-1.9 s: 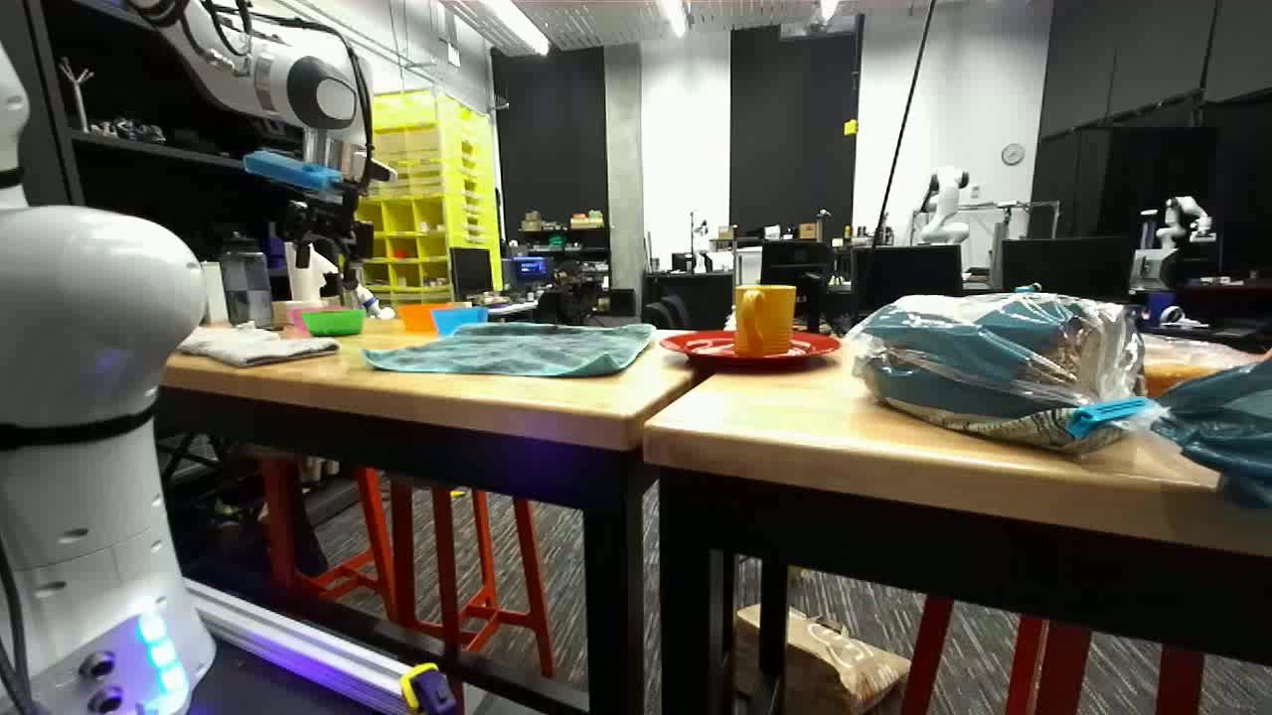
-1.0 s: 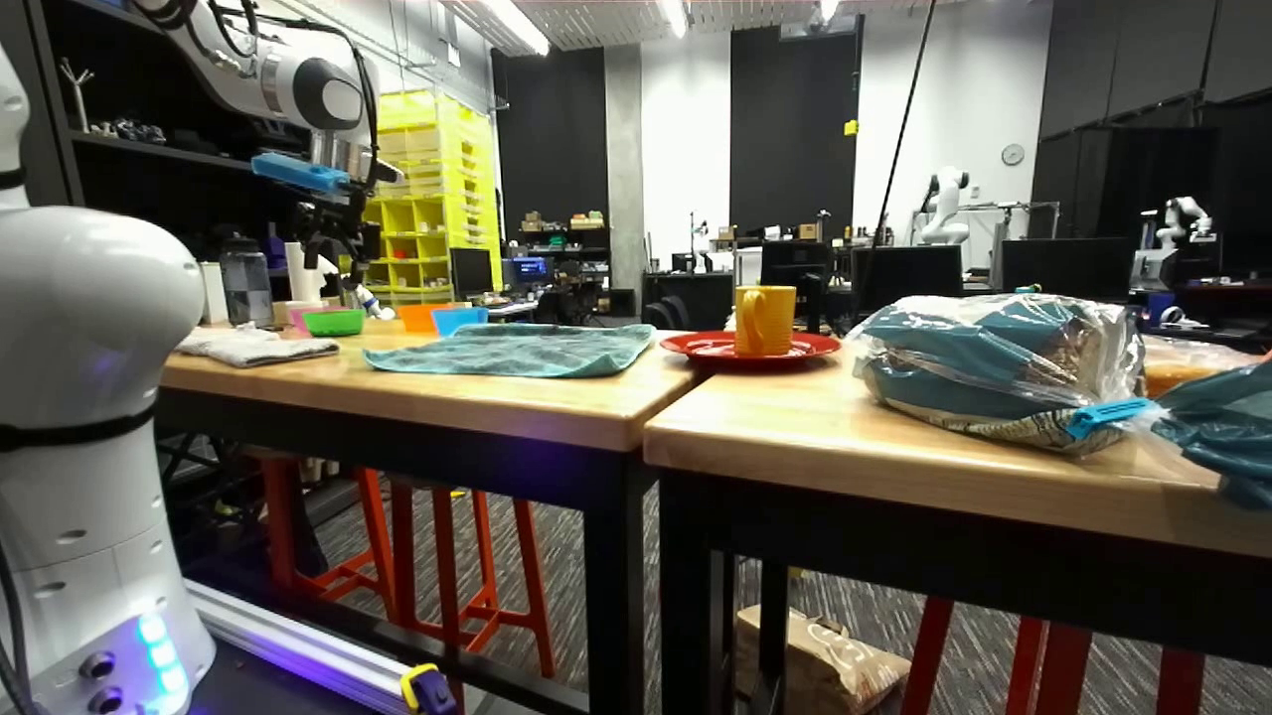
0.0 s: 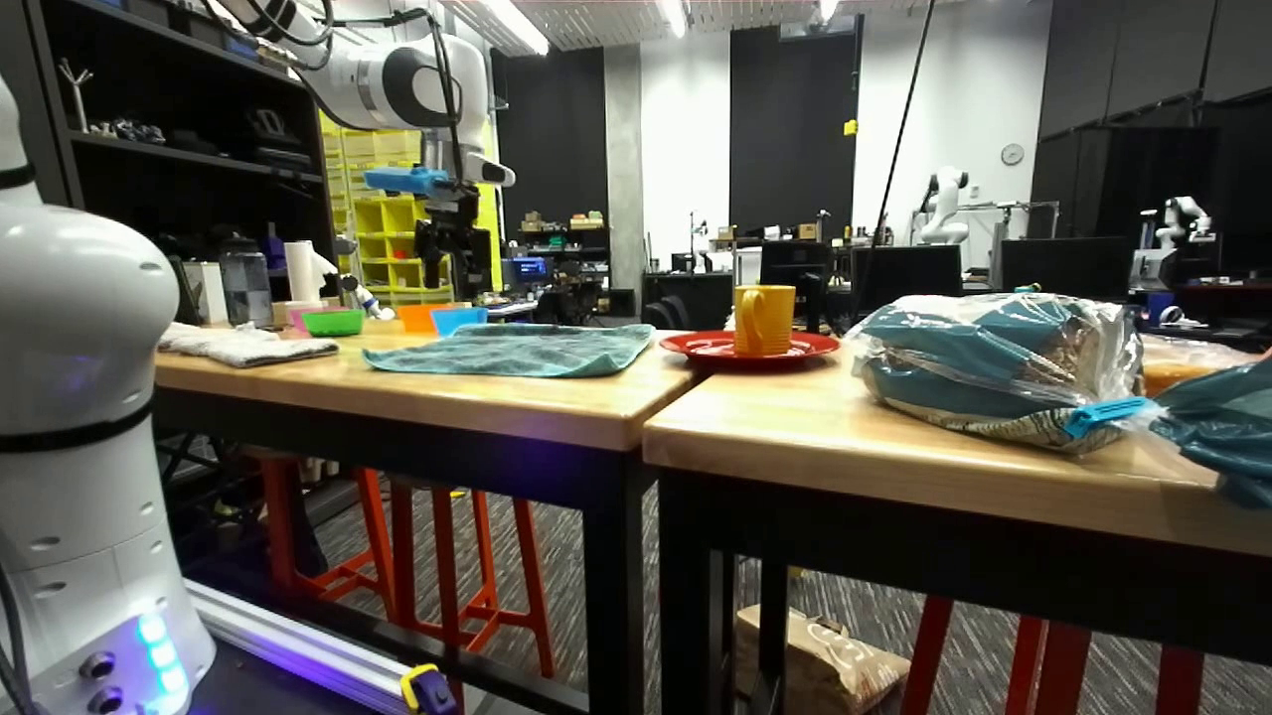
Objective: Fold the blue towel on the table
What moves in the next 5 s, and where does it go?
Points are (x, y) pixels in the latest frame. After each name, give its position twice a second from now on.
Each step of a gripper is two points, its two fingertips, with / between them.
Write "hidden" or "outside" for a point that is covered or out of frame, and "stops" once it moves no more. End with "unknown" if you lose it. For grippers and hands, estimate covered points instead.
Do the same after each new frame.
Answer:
gripper: (470, 301)/(435, 291) (511, 317)/(480, 307) (534, 320)/(510, 311) (541, 318)/(524, 311) (541, 318)/(523, 311) (541, 318)/(523, 311) (552, 332)/(535, 323) (587, 354)/(569, 343) (622, 366)/(604, 353) (619, 372)/(612, 364) (611, 367)/(611, 367)

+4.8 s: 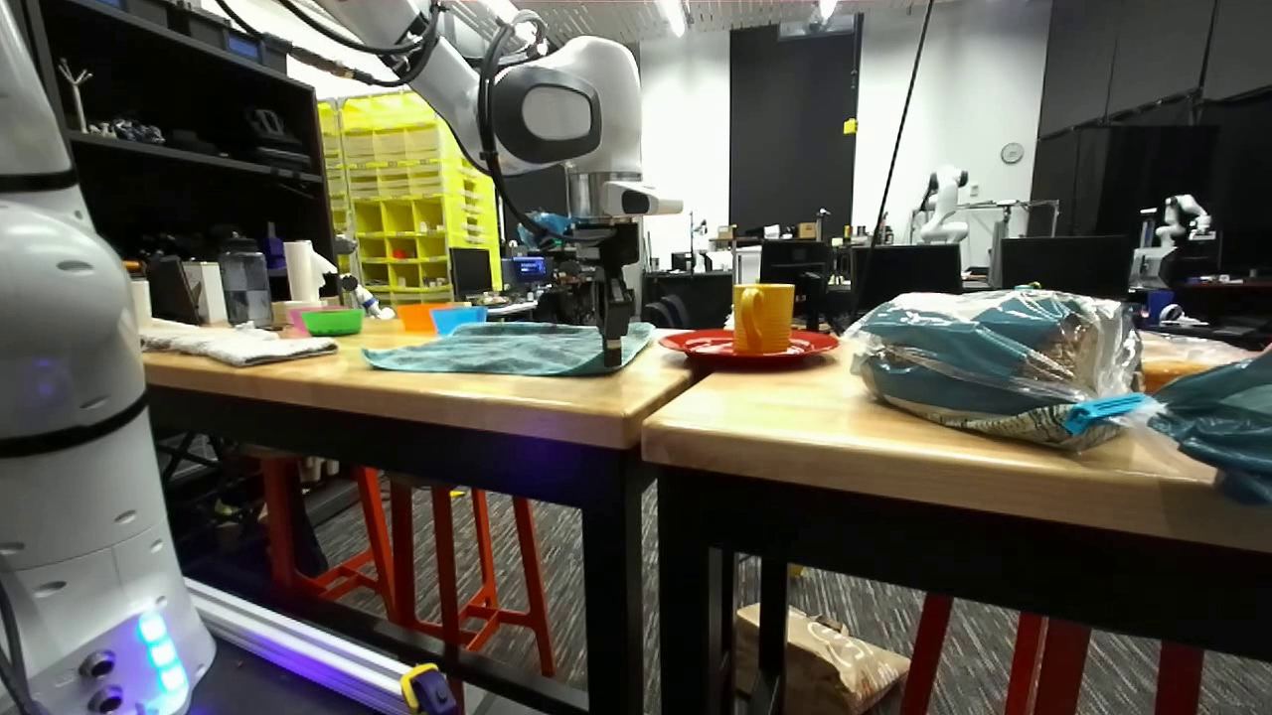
blue towel: (523, 350) (526, 350) (539, 348) (549, 345) (521, 338) (505, 342) stops
gripper: (613, 370)/(611, 368) (621, 363)/(621, 363) (656, 333)/(656, 332) (592, 291)/(591, 291) (501, 275)/(501, 274) (444, 273)/(442, 271) (446, 292)/(431, 284) (419, 298)/(392, 284) (395, 338)/(353, 317) (408, 369)/(356, 347) (427, 378)/(371, 362)

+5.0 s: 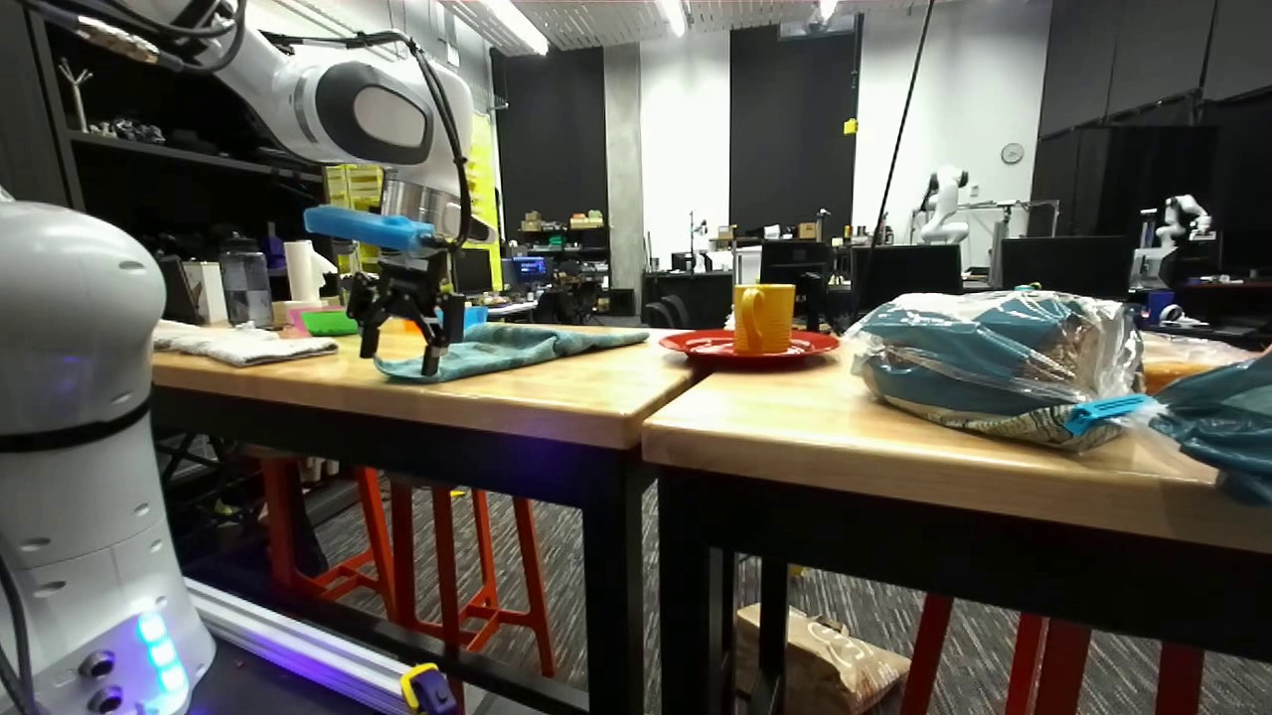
blue towel: (501, 350) (501, 350) (501, 350) (503, 350) (504, 350) (508, 345) (512, 338) (522, 336) (532, 337) stops
gripper: (427, 378)/(371, 362) (434, 376)/(376, 362) (430, 379)/(384, 368) (417, 379)/(404, 376) (424, 365)/(423, 364) (448, 318)/(448, 318) (476, 292)/(475, 292) (509, 292)/(508, 292) (528, 296)/(527, 296) (534, 302)/(530, 302) (548, 302)/(533, 304)

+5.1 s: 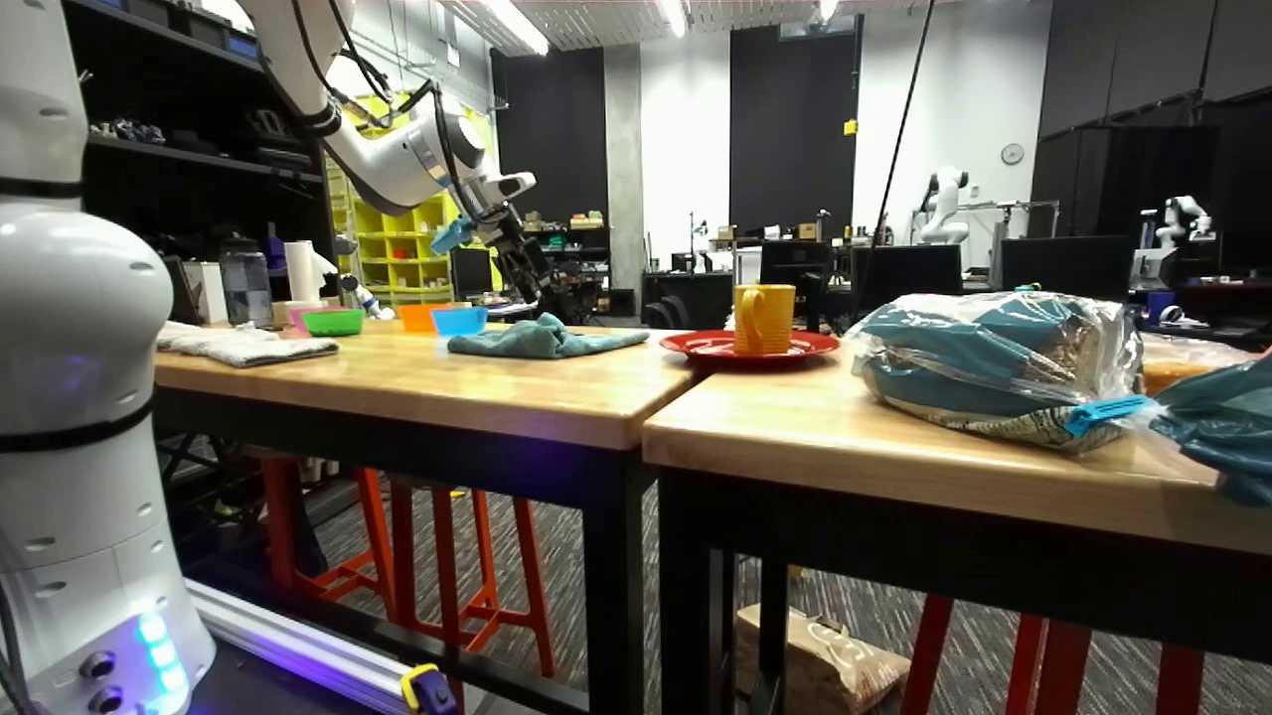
gripper: (551, 300)/(534, 304) (557, 296)/(535, 301) (558, 295)/(535, 300) (560, 297)/(538, 303) (594, 295)/(570, 302) (616, 296)/(595, 304) (608, 311)/(596, 314) (617, 306)/(603, 308) (619, 306)/(605, 308) (622, 311)/(607, 313) (639, 319)/(620, 321)

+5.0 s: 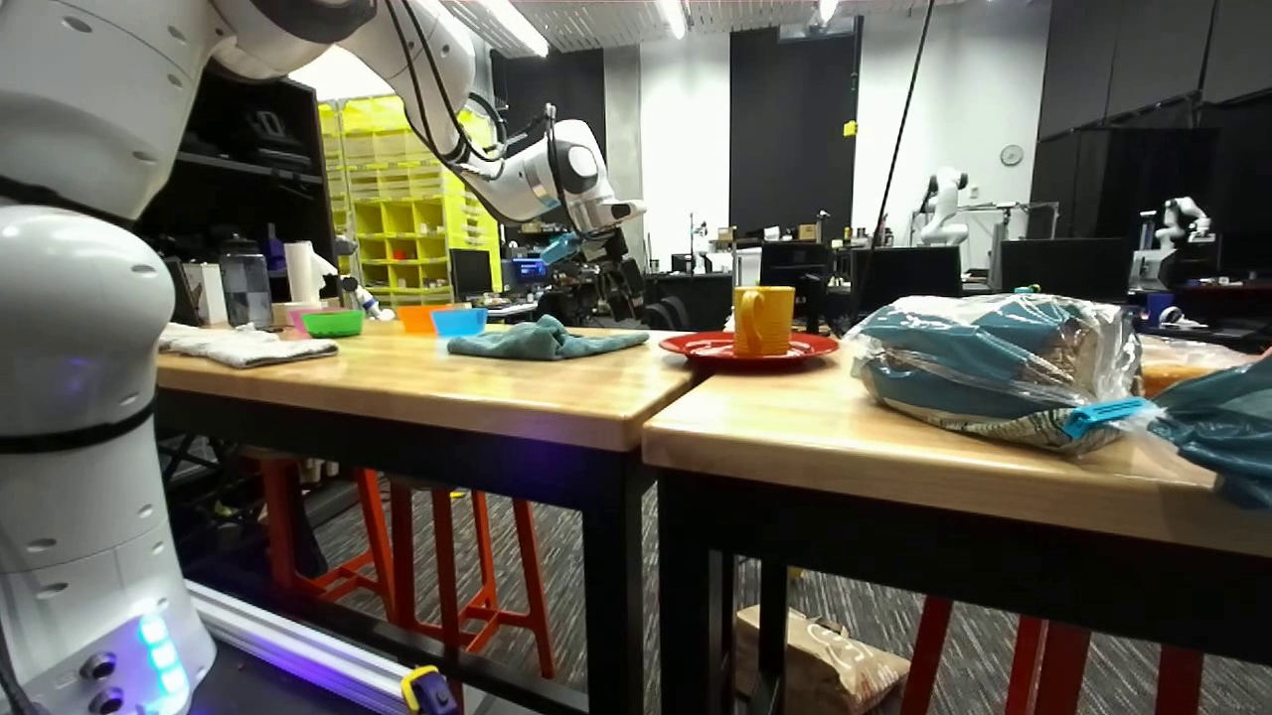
blue towel: (541, 342) (541, 342) (541, 342) (541, 341) (542, 336) (538, 333) (524, 331) (508, 330) (503, 335) stops
gripper: (639, 319)/(620, 321) (645, 330)/(626, 331) (648, 337)/(638, 337) (642, 334)/(642, 334) (627, 309)/(627, 309) (584, 289)/(584, 289) (523, 294)/(522, 294) (470, 302)/(469, 302) (460, 322)/(458, 323) (479, 337)/(470, 340) (509, 302)/(492, 307)

